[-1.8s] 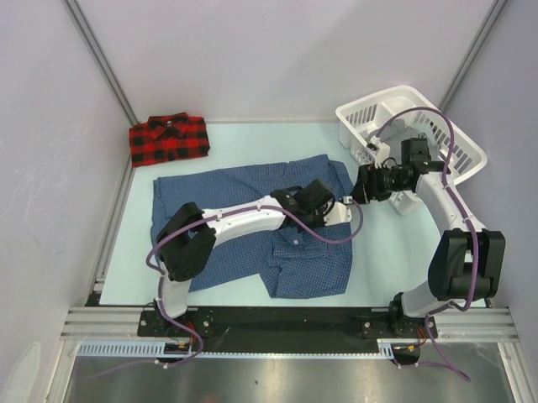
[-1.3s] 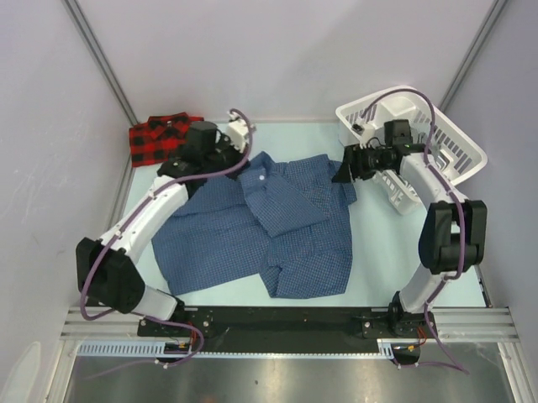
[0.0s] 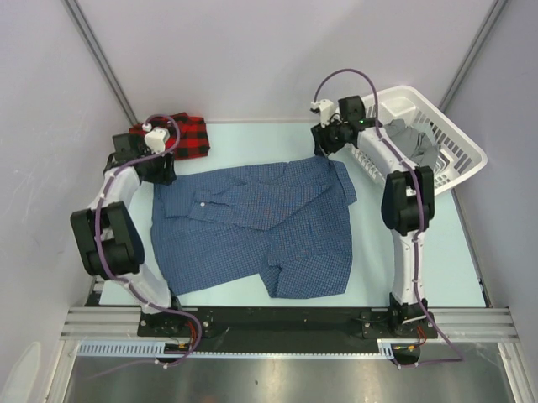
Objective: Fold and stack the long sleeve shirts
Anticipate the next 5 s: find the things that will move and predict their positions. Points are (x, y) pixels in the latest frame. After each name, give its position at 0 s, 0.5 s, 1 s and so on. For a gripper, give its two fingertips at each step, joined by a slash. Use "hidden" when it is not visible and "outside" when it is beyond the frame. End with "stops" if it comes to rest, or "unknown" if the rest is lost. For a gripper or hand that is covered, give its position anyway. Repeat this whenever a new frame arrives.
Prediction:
blue checked shirt: (256, 225) (256, 225) (255, 225) (254, 224) (254, 224) (251, 221) (250, 220) (250, 220) (250, 220) (249, 216) (248, 206)
robot's left gripper: (160, 174)/(175, 177) (157, 182)/(170, 187) (155, 188)/(155, 188) (146, 177)/(158, 180) (154, 187)/(156, 188) (158, 174)/(161, 175) (162, 201)/(176, 212) (175, 267)/(183, 283) (167, 272)/(171, 287) (169, 277)/(169, 277) (164, 248)/(164, 248)
robot's right gripper: (315, 154)/(324, 147) (313, 165)/(320, 157) (324, 162)/(326, 158) (318, 161)/(324, 154) (312, 168)/(317, 161) (321, 159)/(326, 152) (327, 198)/(336, 173) (339, 296)/(335, 275) (330, 290)/(328, 278) (328, 273)/(328, 273) (328, 224)/(328, 224)

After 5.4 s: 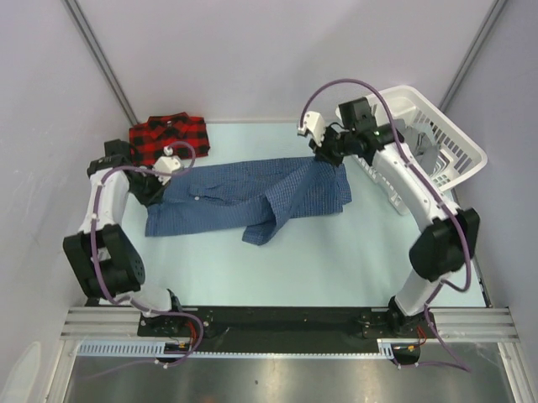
robot's left gripper: (162, 201)/(162, 201) (166, 195)/(166, 195) (163, 189)/(163, 189) (154, 187)/(169, 195) (160, 215)/(175, 226) (159, 224)/(171, 236) (231, 203)/(241, 219) (258, 223)/(258, 223) (265, 173)/(265, 173) (269, 181)/(269, 181) (268, 177)/(268, 177)
robot's right gripper: (316, 159)/(316, 159) (307, 148)/(307, 148) (308, 143)/(308, 143) (308, 160)/(318, 146) (329, 196)/(335, 187) (329, 207)/(333, 200) (326, 163)/(340, 150) (327, 169)/(340, 158) (305, 167)/(315, 150) (289, 187)/(292, 162) (283, 194)/(282, 170)

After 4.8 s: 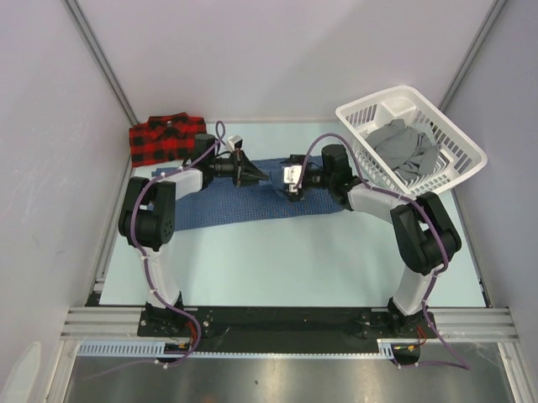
robot's left gripper: (268, 178)/(269, 178) (267, 179)/(267, 177) (267, 179)/(267, 176) (221, 167)/(230, 150) (238, 175)/(251, 162) (246, 178)/(259, 158) (249, 180)/(261, 159) (254, 175)/(254, 175) (239, 188)/(239, 188) (211, 184)/(212, 184) (202, 200)/(209, 202)
robot's right gripper: (279, 189)/(280, 164) (287, 195)/(286, 170) (275, 181)/(275, 179) (270, 155)/(270, 155) (266, 159)/(266, 159) (269, 162)/(269, 162) (260, 174)/(260, 174) (252, 182)/(262, 175) (293, 165)/(313, 155) (298, 175)/(314, 167) (291, 162)/(301, 155)

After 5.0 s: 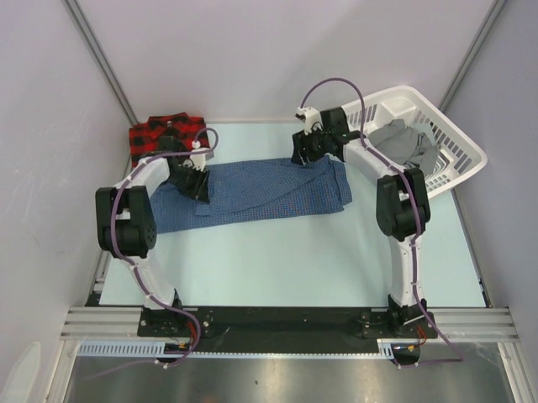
blue checked shirt: (249, 192) (249, 192) (249, 192) (249, 192) (249, 192) (248, 191) (247, 190) (245, 190) (240, 196) stops
robot's left gripper: (203, 199)/(209, 201) (197, 208)/(203, 208) (193, 210)/(199, 211) (167, 180)/(186, 187) (173, 169)/(189, 180) (170, 167)/(185, 178) (166, 170)/(179, 180) (162, 196)/(168, 200) (157, 220)/(166, 225) (157, 204)/(173, 211) (167, 198)/(175, 202)
robot's right gripper: (291, 161)/(302, 155) (266, 158)/(274, 149) (281, 174)/(288, 168) (299, 180)/(308, 172) (306, 213)/(315, 204) (309, 204)/(314, 196) (314, 176)/(321, 166) (304, 191)/(317, 185) (311, 201)/(327, 202) (319, 186)/(323, 187) (321, 174)/(321, 174)

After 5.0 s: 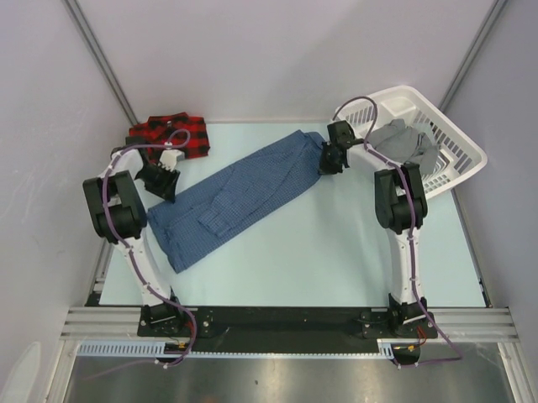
blue checked shirt: (237, 196) (251, 211) (254, 216) (254, 217) (266, 213) (271, 210) (270, 210) (270, 210) (270, 210) (270, 211) (268, 214)
robot's left gripper: (167, 198)/(175, 202) (188, 246)/(188, 246) (199, 268)/(205, 271) (203, 235)/(208, 236) (232, 244)/(233, 244) (233, 238)/(234, 238) (205, 186)/(223, 204) (237, 248)/(237, 277) (240, 272)/(233, 297) (243, 278)/(240, 289) (240, 295)/(240, 295)
robot's right gripper: (321, 173)/(321, 173) (314, 157)/(314, 157) (303, 166)/(314, 167) (290, 197)/(298, 199) (302, 181)/(302, 181) (303, 181)/(304, 182) (309, 167)/(329, 163) (322, 253)/(320, 226) (323, 289)/(313, 269) (310, 280)/(309, 279) (307, 285)/(307, 285)

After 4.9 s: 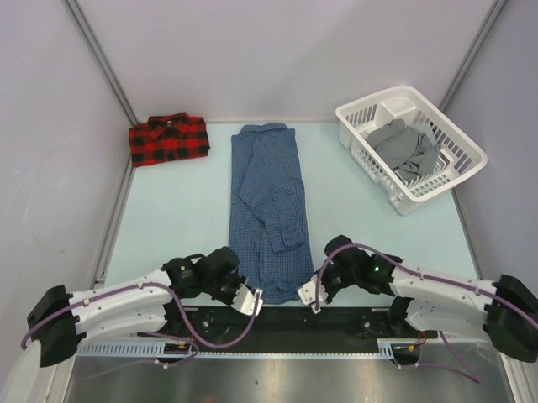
blue checked shirt: (268, 215) (269, 209) (267, 185) (266, 179) (266, 179) (266, 179) (266, 179) (266, 180) (265, 186) stops
robot's left gripper: (241, 292)/(241, 292) (238, 285)/(238, 285) (245, 178)/(245, 178) (244, 177)/(244, 177) (224, 175)/(236, 185) (228, 221)/(240, 220) (229, 218)/(239, 215) (233, 224)/(234, 223) (231, 234)/(231, 234) (224, 228)/(234, 227) (226, 201)/(236, 200)
robot's right gripper: (307, 284)/(307, 284) (309, 280)/(309, 280) (292, 173)/(292, 173) (293, 176)/(293, 175) (306, 166)/(318, 153) (299, 204)/(311, 205) (296, 206)/(304, 208) (301, 213)/(301, 213) (305, 226)/(305, 226) (300, 209)/(312, 209) (296, 190)/(304, 189)

